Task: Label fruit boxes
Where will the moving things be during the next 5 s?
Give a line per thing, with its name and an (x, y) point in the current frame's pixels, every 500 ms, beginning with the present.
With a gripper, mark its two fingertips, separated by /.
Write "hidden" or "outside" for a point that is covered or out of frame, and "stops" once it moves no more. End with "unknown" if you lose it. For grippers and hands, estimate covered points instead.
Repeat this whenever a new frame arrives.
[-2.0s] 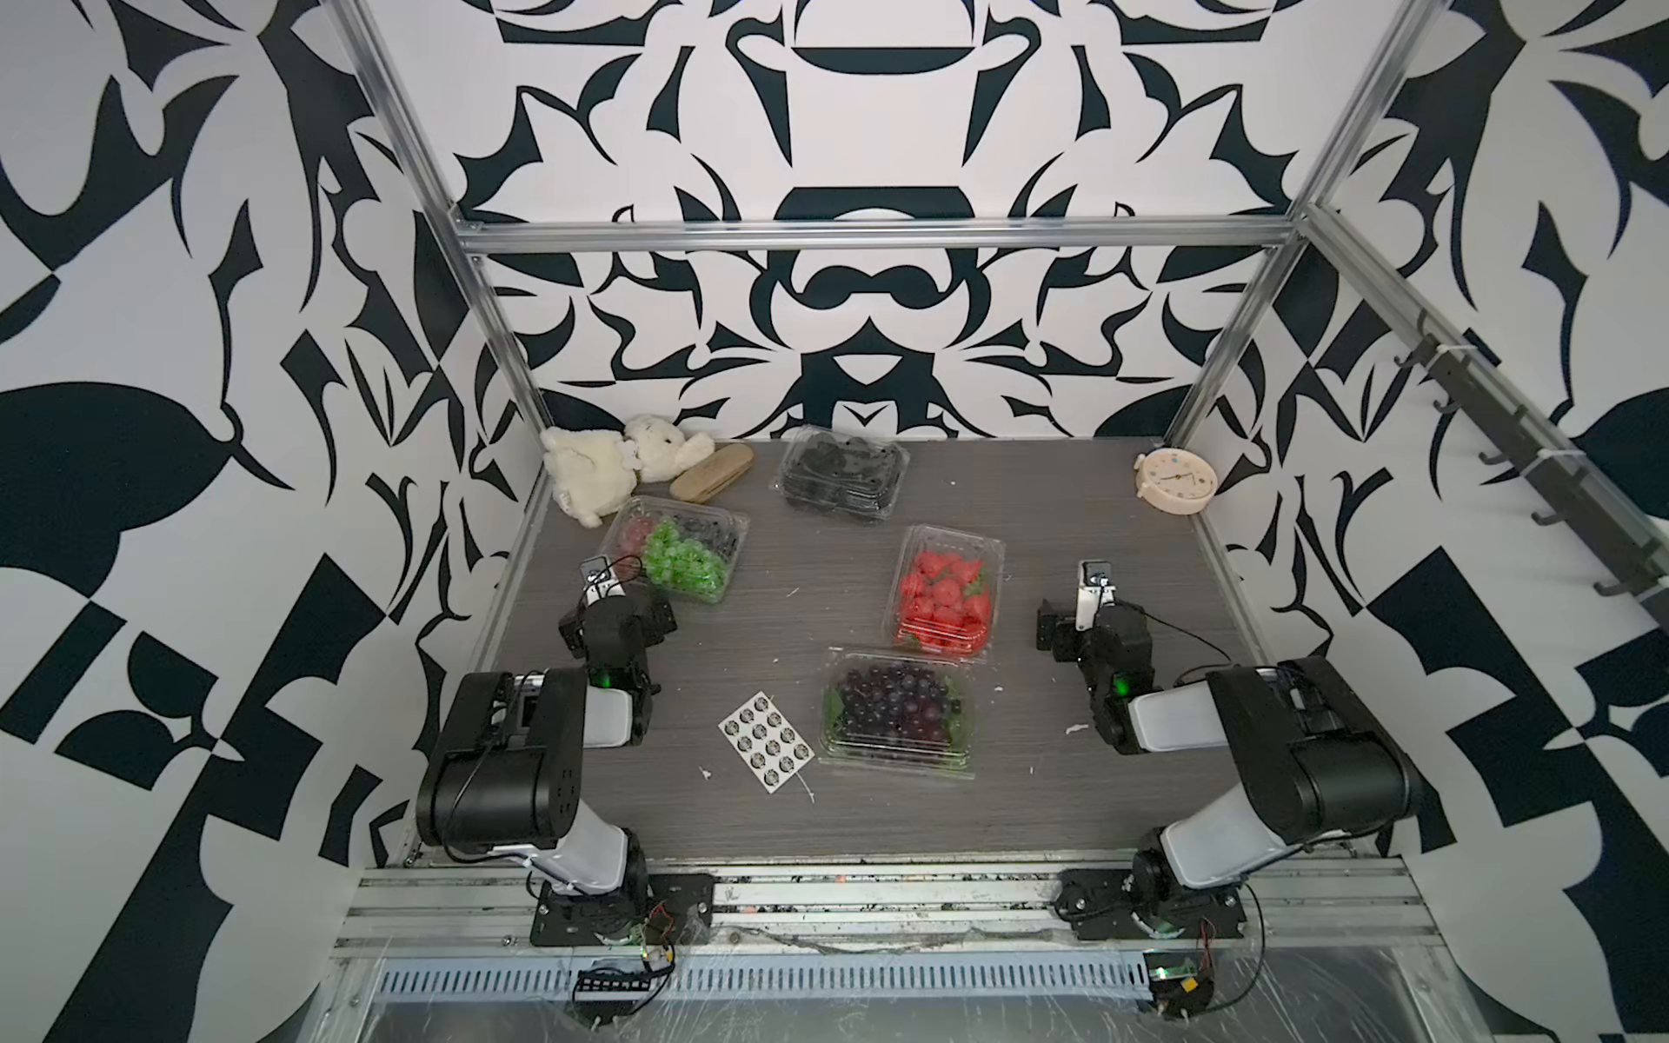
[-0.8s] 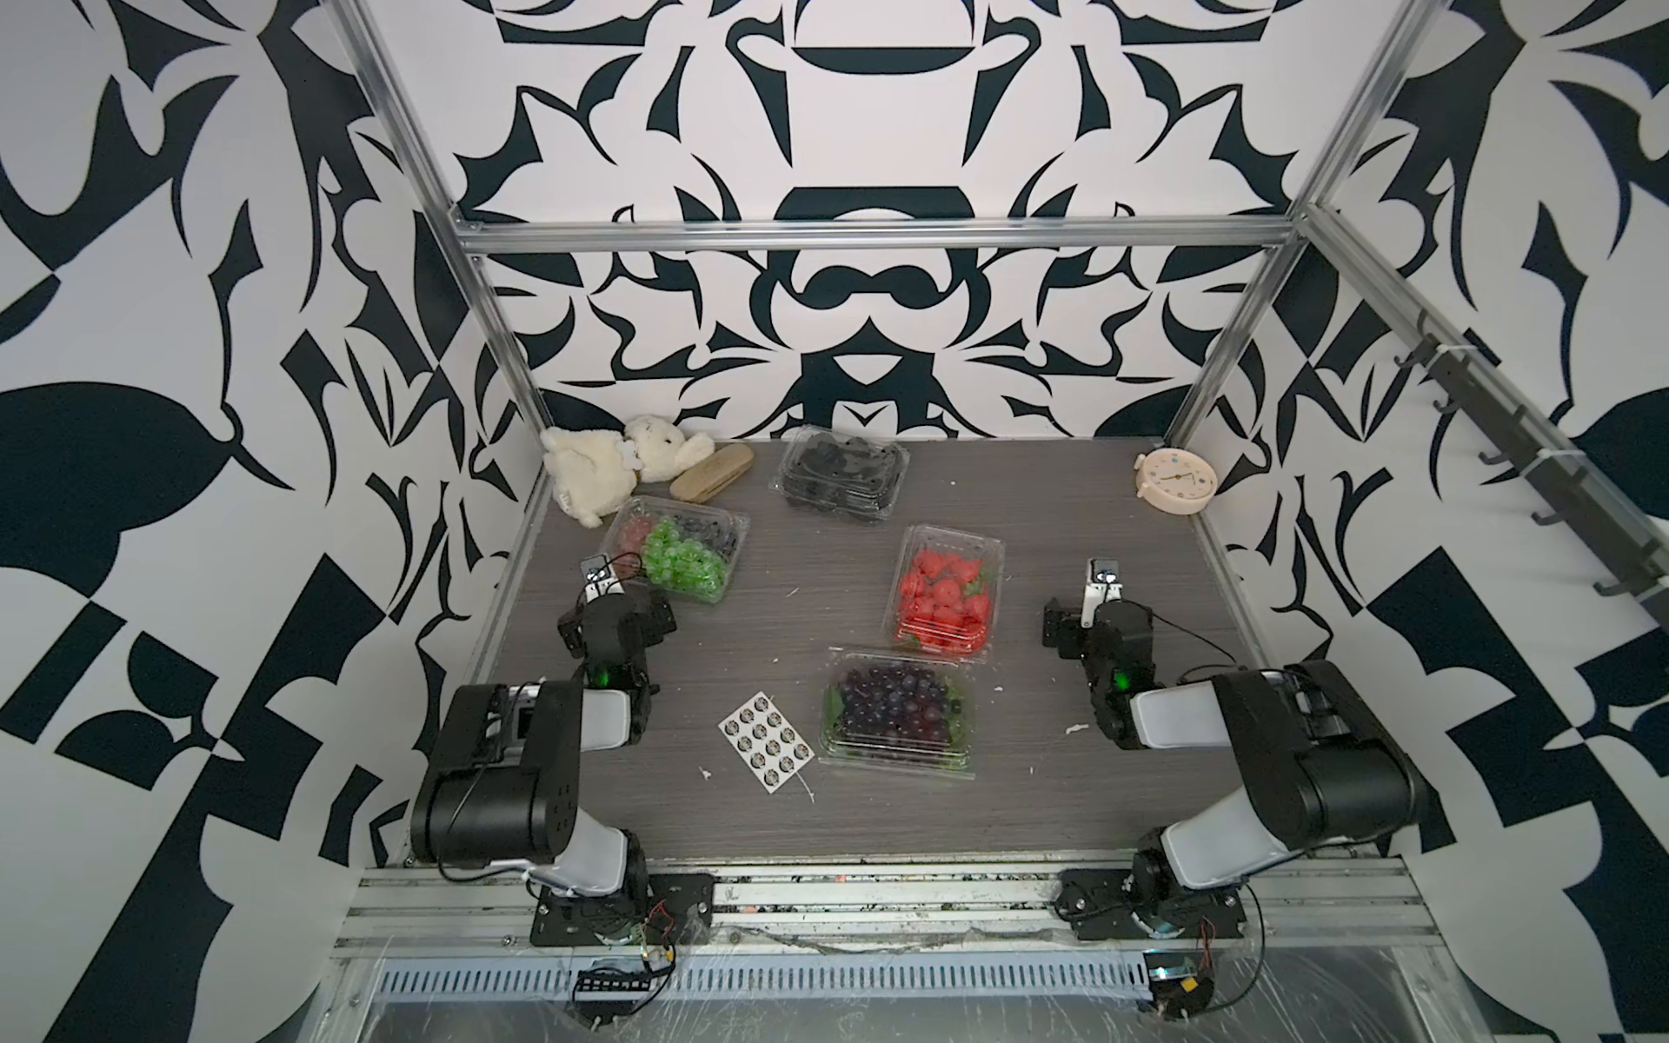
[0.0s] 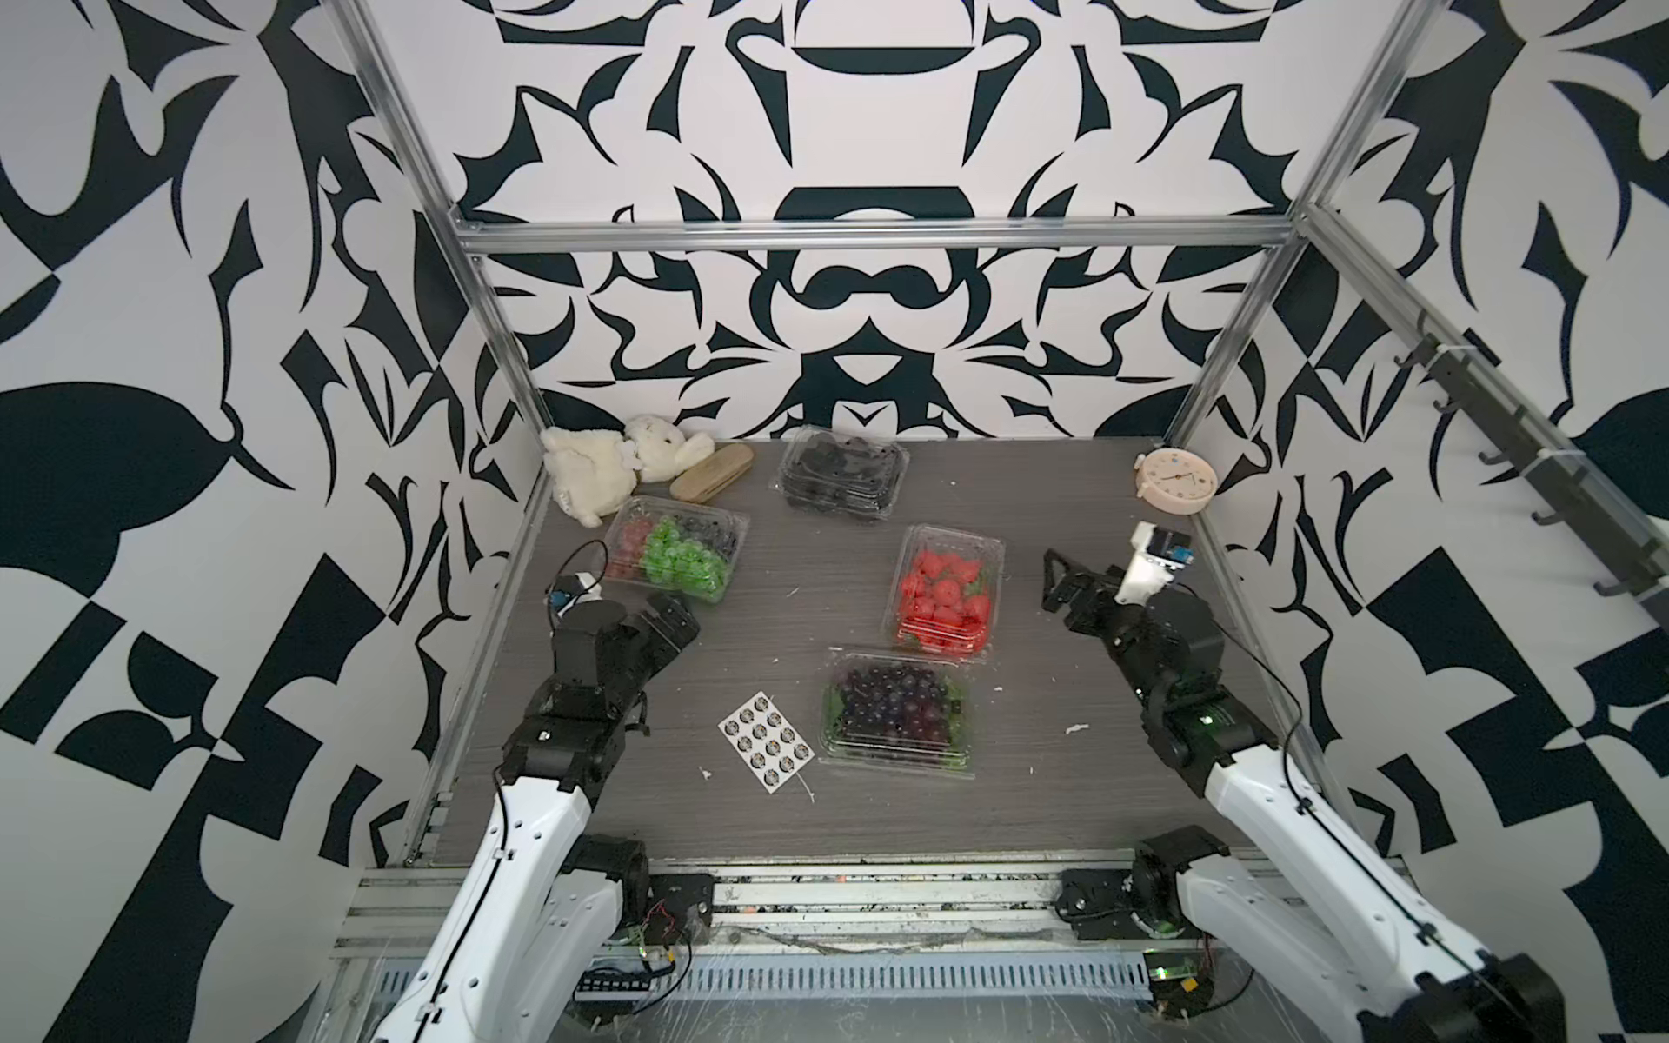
clear box of dark grapes: (897, 709) (897, 709) (897, 709) (899, 708) (907, 703) (908, 697) (911, 690) (913, 688) (913, 688) (915, 688) (928, 683)
left gripper: (662, 595)/(696, 628) (699, 662)/(722, 691) (707, 675)/(722, 704) (716, 679)/(731, 708) (722, 683)/(735, 714) (722, 683)/(735, 713) (722, 673)/(729, 707) (725, 664)/(725, 703) (733, 668)/(738, 701) (738, 675)/(746, 704) (741, 681)/(746, 707)
right gripper: (1051, 550)/(1046, 605) (879, 704)/(881, 743) (795, 777)/(777, 808) (781, 766)/(766, 797) (786, 751)/(770, 783) (781, 737)/(765, 771) (789, 727)/(776, 762) (789, 731)/(778, 767) (775, 733)/(761, 767) (769, 717)/(754, 748) (769, 704)/(764, 717)

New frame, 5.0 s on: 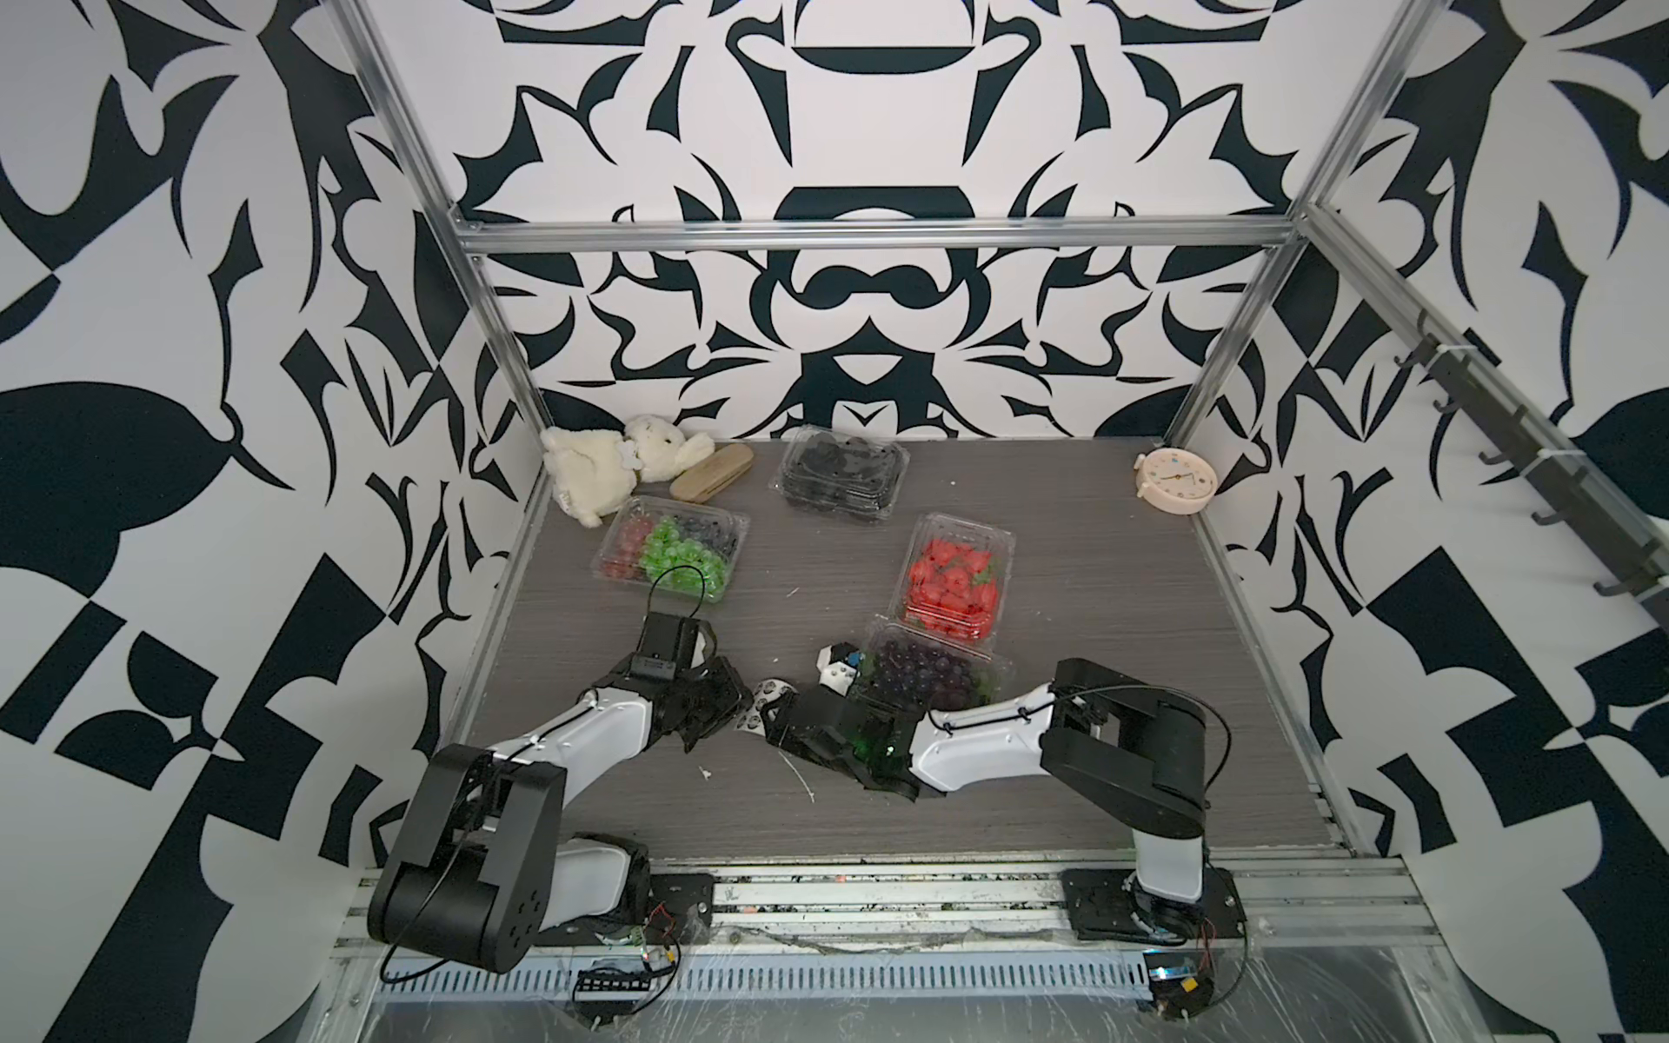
white sticker sheet: (775, 712) (775, 714) (791, 656) (807, 598) (820, 558) (829, 546) (839, 534) (868, 522) (892, 537) (900, 545) (902, 548)
round fruit sticker: (764, 694) (769, 694) (785, 630) (801, 567) (813, 525) (819, 514) (824, 503) (855, 488) (881, 503) stops
left gripper: (741, 681)/(746, 707) (738, 675)/(746, 696) (752, 631)/(759, 651) (766, 587)/(772, 606) (781, 553)/(786, 570) (797, 533)/(801, 546) (812, 514)/(816, 523) (847, 495)/(850, 503) (871, 508)/(874, 514) stops
right gripper: (769, 704)/(764, 717) (777, 714)/(772, 725) (795, 658)/(790, 668) (813, 602)/(808, 611) (842, 564)/(840, 580) (885, 551)/(893, 591) (929, 539)/(946, 601) (952, 505)/(978, 568) (926, 485)/(949, 527) (902, 493)/(923, 519) (897, 490)/(913, 516)

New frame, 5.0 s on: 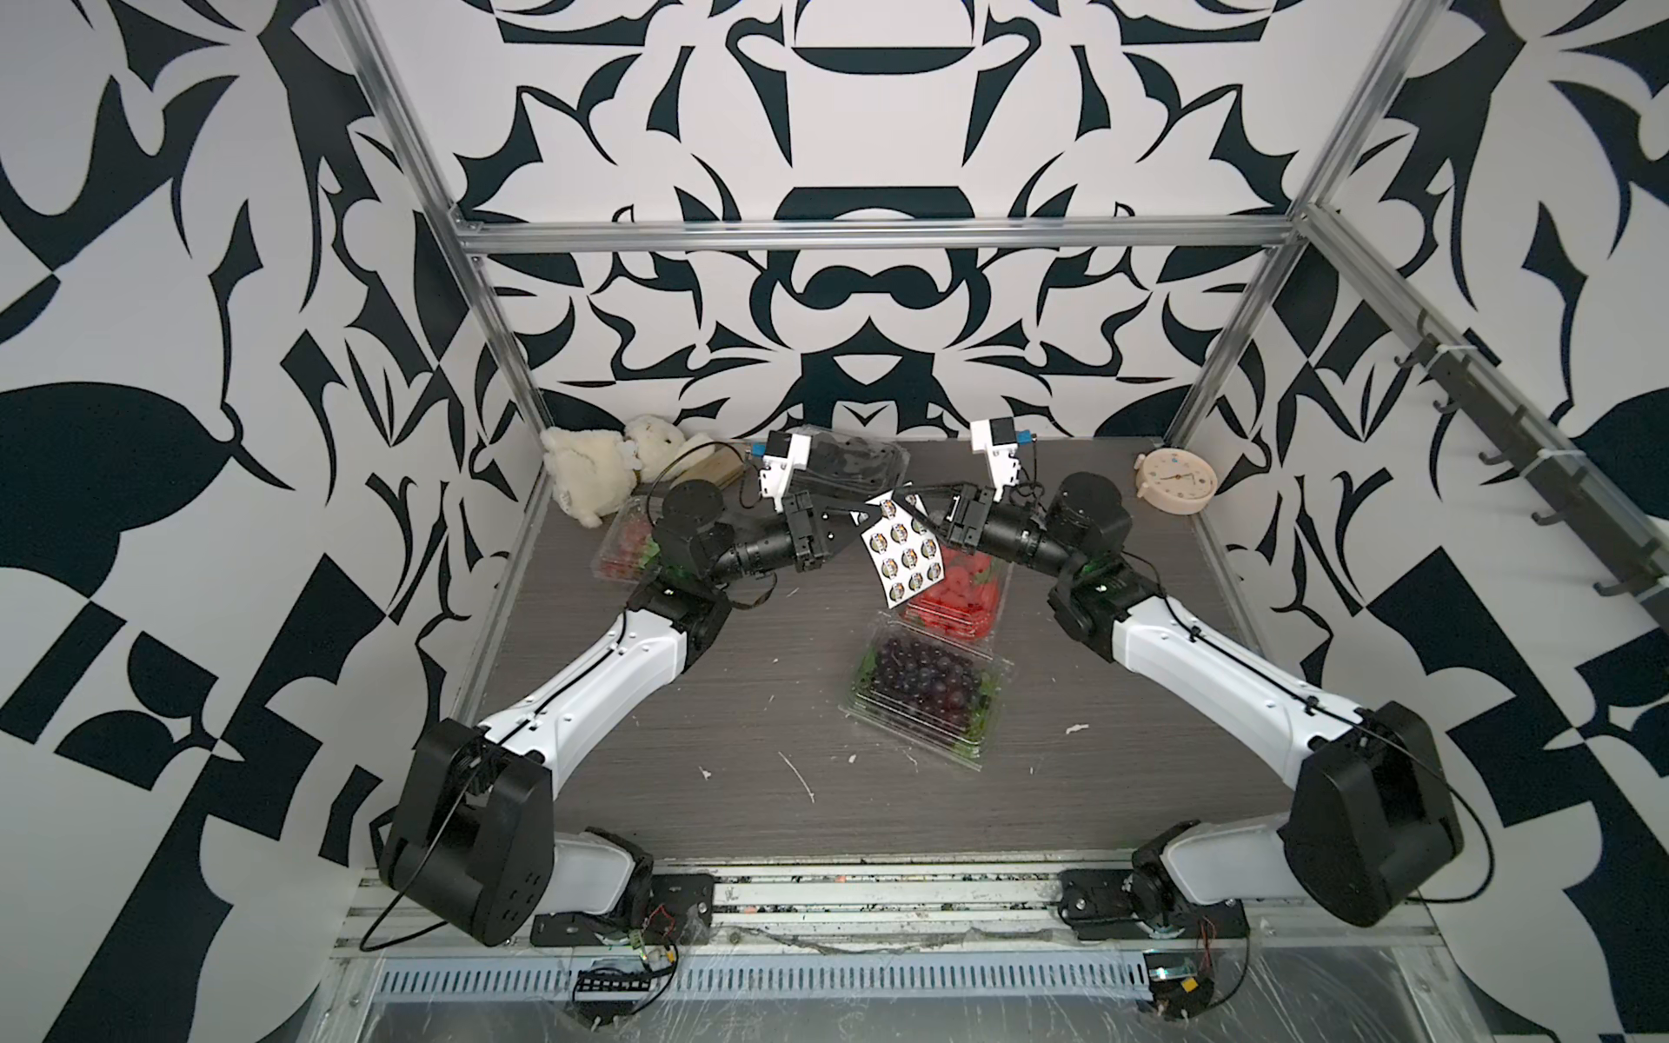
white sticker sheet: (902, 548) (904, 546) (907, 544) (911, 546) (916, 548) (926, 544) stops
round fruit sticker: (887, 508) (888, 508) (893, 506) (896, 508) (902, 508) (919, 505) (930, 500) stops
left gripper: (879, 511)/(881, 516) (881, 511)/(883, 516) (885, 509)/(887, 514) (888, 510)/(889, 516) (885, 508)/(886, 513) (899, 501)/(901, 508) (910, 496)/(913, 504) stops
right gripper: (897, 490)/(913, 516) (895, 494)/(911, 516) (893, 493)/(907, 513) (896, 495)/(907, 512) (903, 497)/(909, 508) (923, 496)/(924, 504) stops

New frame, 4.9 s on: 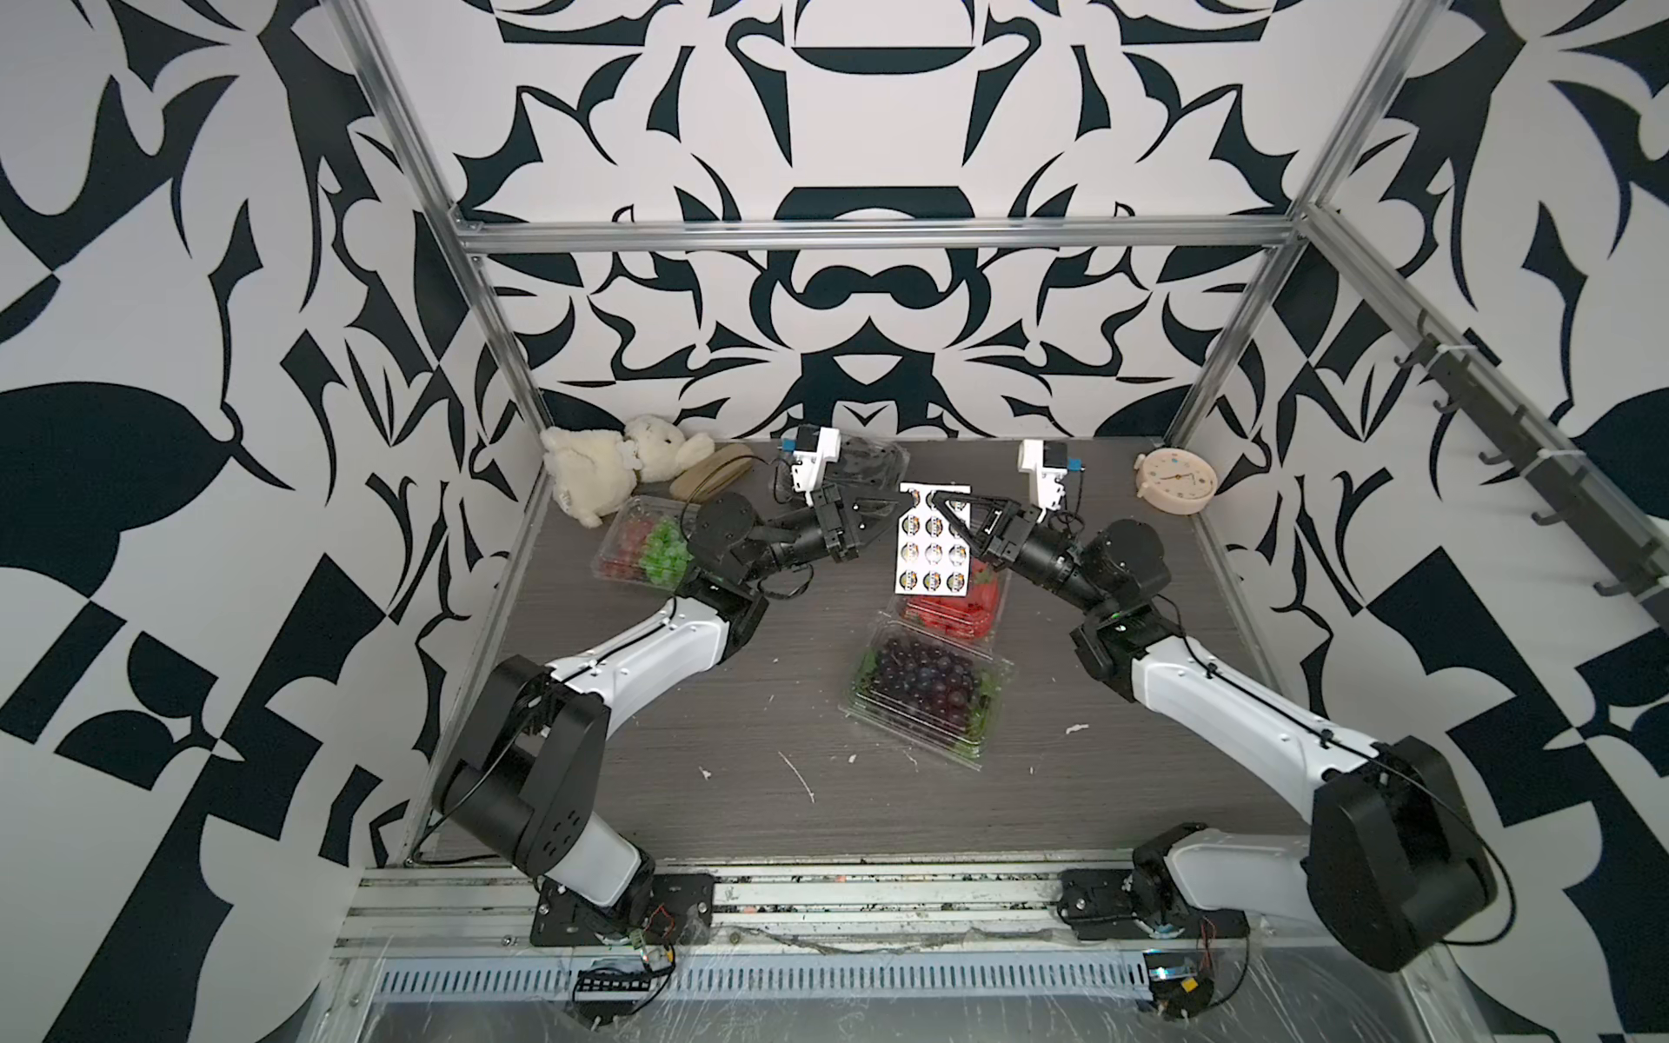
left gripper: (915, 493)/(918, 501) (911, 491)/(914, 498) (916, 492)/(918, 500) (916, 494)/(919, 504) (870, 485)/(873, 497) (891, 497)/(892, 508) (921, 509)/(921, 518) stops

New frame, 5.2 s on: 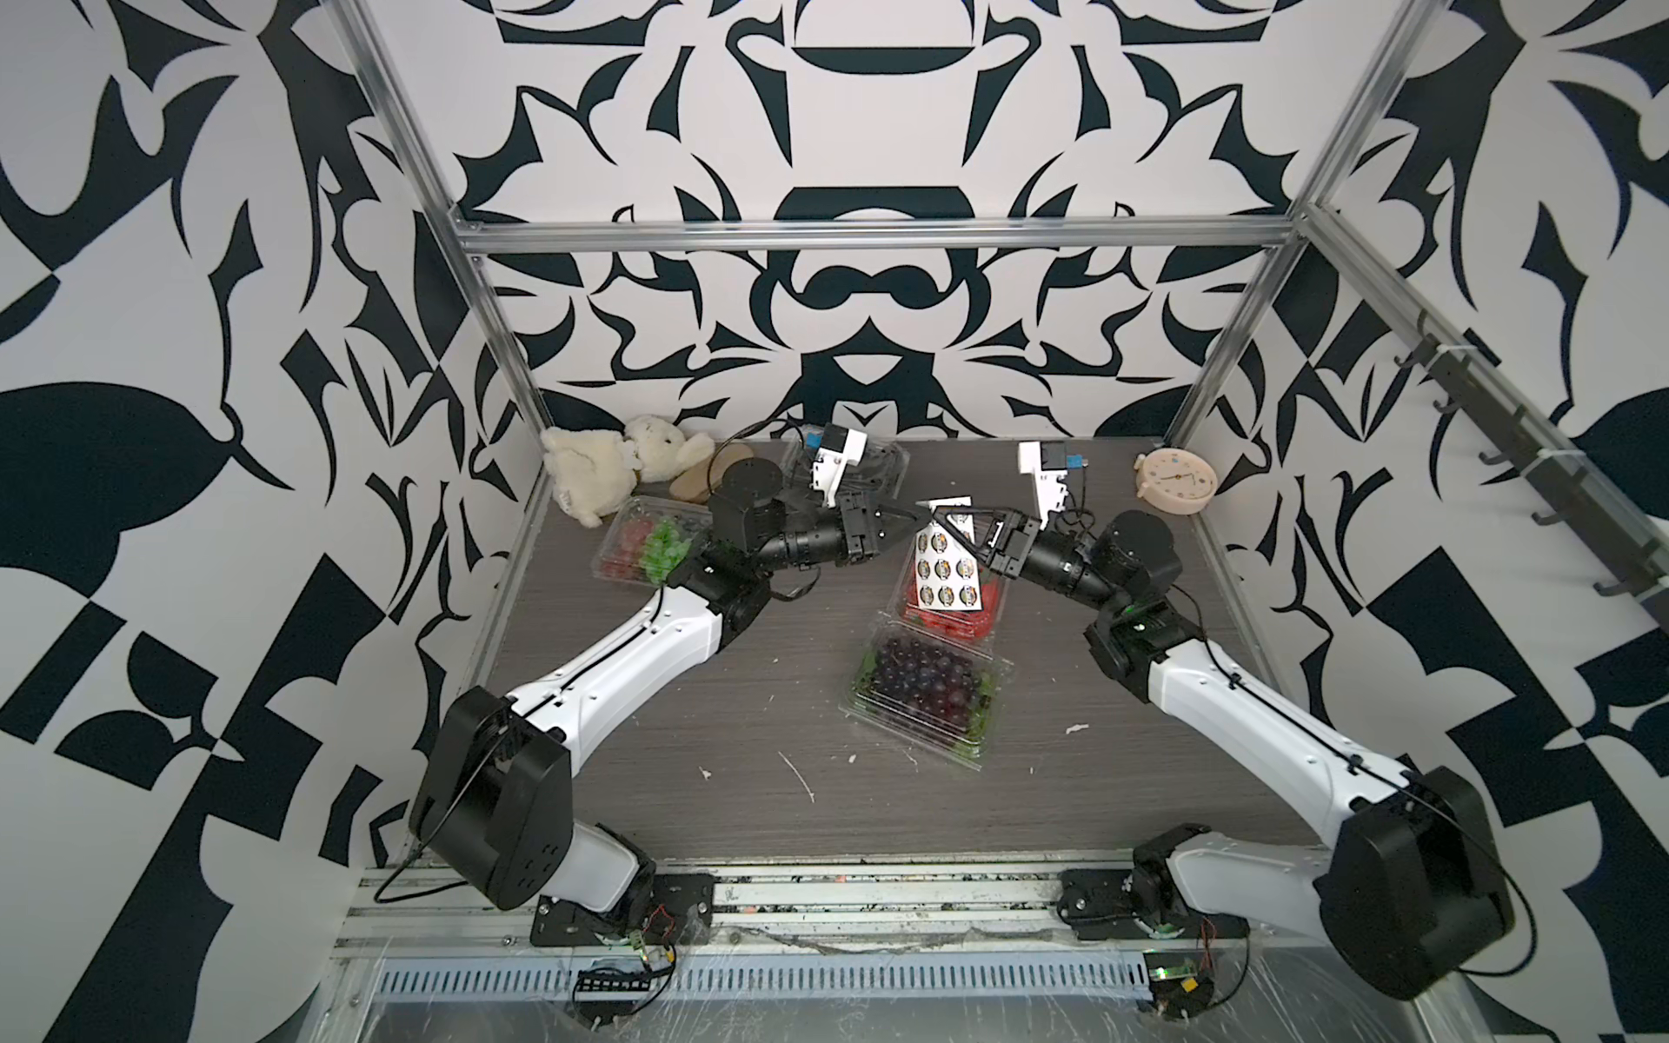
white sticker sheet: (947, 555) (945, 555) (947, 555) (946, 554) (941, 548) (947, 547) (973, 552) (1012, 558) (992, 558) stops
round fruit sticker: (939, 514) (939, 514) (942, 514) (943, 515) (939, 511) (936, 509) (928, 518) (900, 545) hidden hidden hidden
left gripper: (931, 511)/(931, 519) (932, 511)/(932, 519) (934, 512)/(934, 519) (936, 513)/(936, 518) (933, 510)/(933, 515) (930, 509)/(930, 515) (921, 518)/(921, 523) (894, 542)/(894, 548) (831, 477)/(829, 487) (831, 457)/(828, 468) (838, 454)/(835, 464)
right gripper: (934, 508)/(934, 516) (934, 508)/(934, 516) (936, 510)/(936, 517) (945, 516)/(945, 524) (949, 528)/(949, 535) (959, 536)/(959, 544) (983, 542)/(982, 550) (1020, 550)/(1017, 558) (1000, 550)/(997, 558) stops

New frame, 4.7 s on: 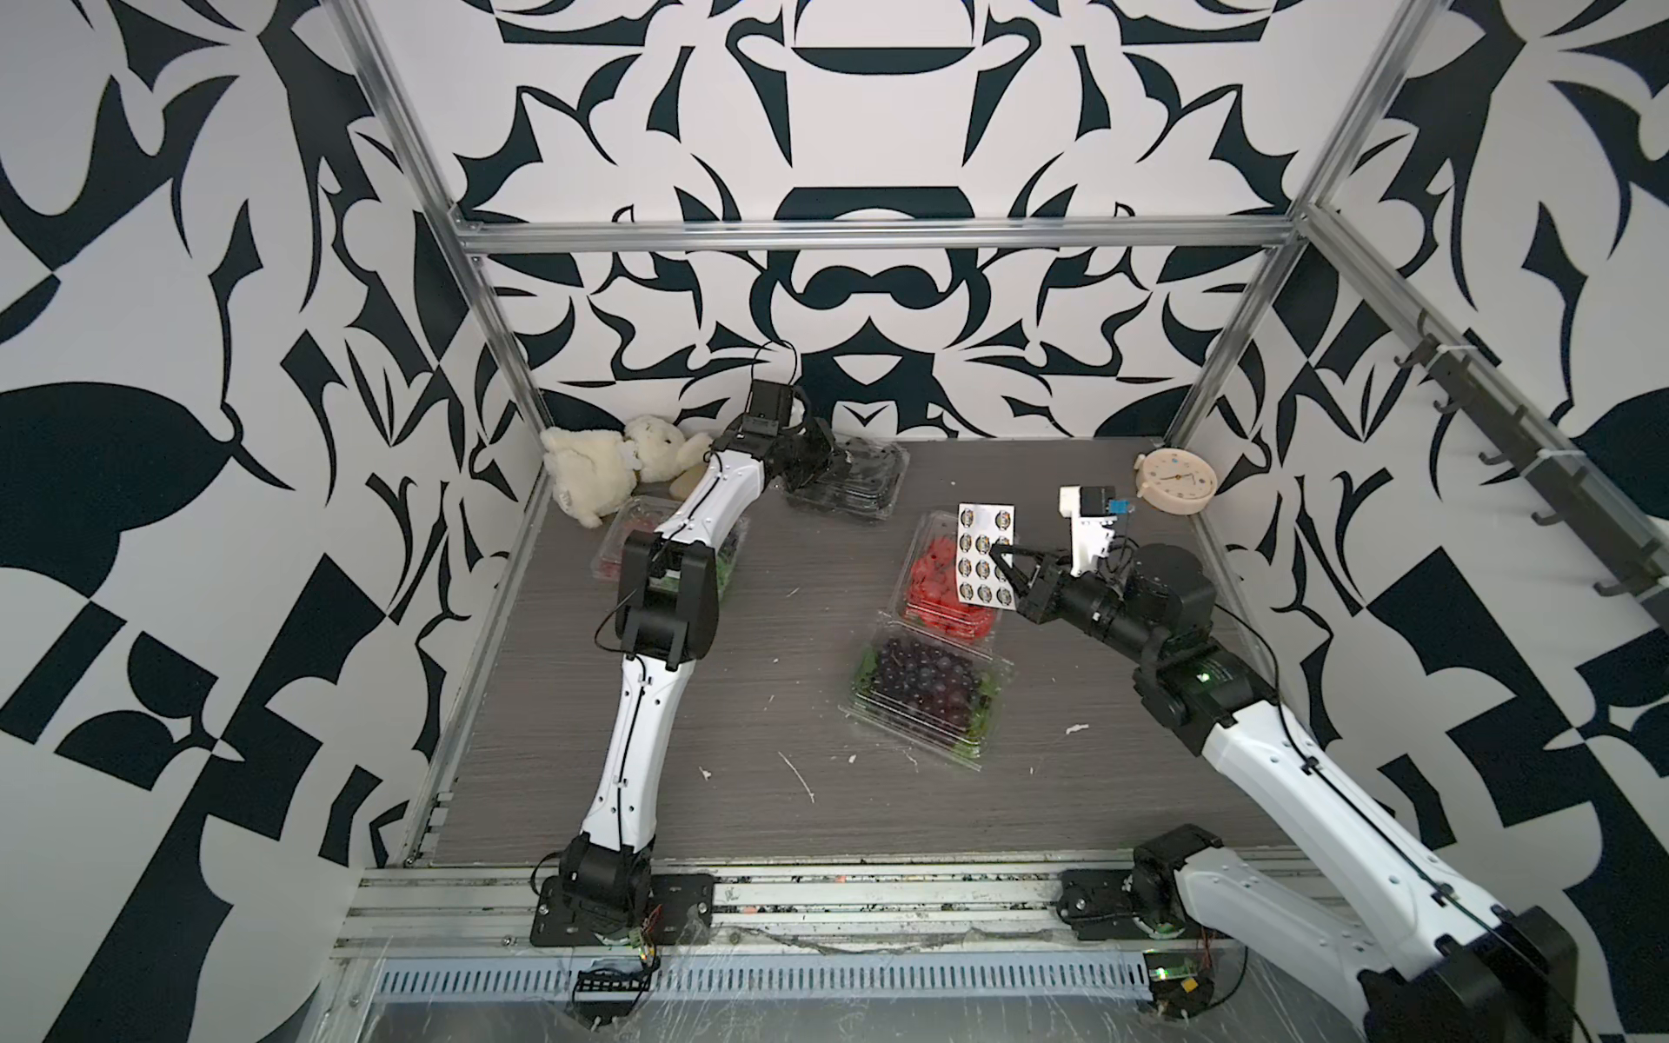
left gripper: (837, 454)/(834, 464) (838, 454)/(836, 464) (840, 454)/(837, 464) (840, 451)/(837, 462) (838, 451)/(835, 463) (837, 450)/(833, 466) (836, 447)/(829, 470) (824, 442)/(816, 471) (806, 435)/(798, 469) (871, 474)/(863, 500) (936, 514)/(928, 531)

